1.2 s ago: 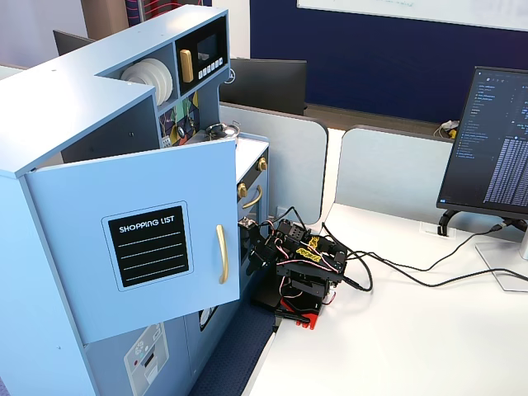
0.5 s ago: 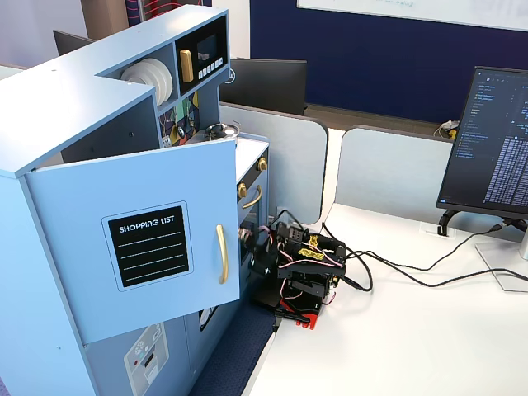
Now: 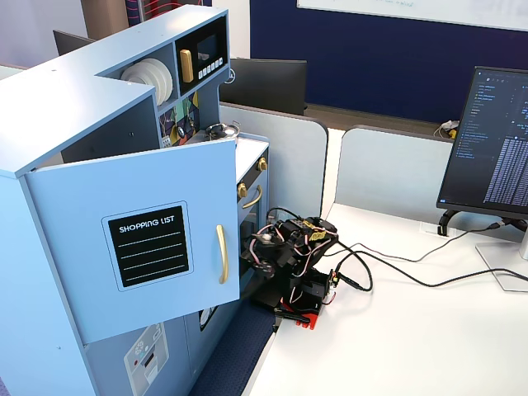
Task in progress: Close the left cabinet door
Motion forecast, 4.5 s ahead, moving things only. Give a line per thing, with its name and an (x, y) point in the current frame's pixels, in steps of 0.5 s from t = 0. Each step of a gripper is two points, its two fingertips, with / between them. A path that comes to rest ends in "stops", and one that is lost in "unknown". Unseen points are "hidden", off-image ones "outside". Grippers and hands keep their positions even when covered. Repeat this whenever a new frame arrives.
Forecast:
blue cabinet door with shopping list: (145, 238) (145, 238) (145, 238) (137, 233) (123, 224) (110, 215) stops
black robot gripper: (237, 283)/(241, 297) (254, 306)/(265, 317) (249, 326)/(261, 333) (222, 314)/(231, 322) (191, 283)/(197, 292) (160, 252)/(163, 263) (207, 265)/(211, 272) (239, 274)/(243, 278) (247, 277)/(250, 281) (247, 276)/(249, 280)

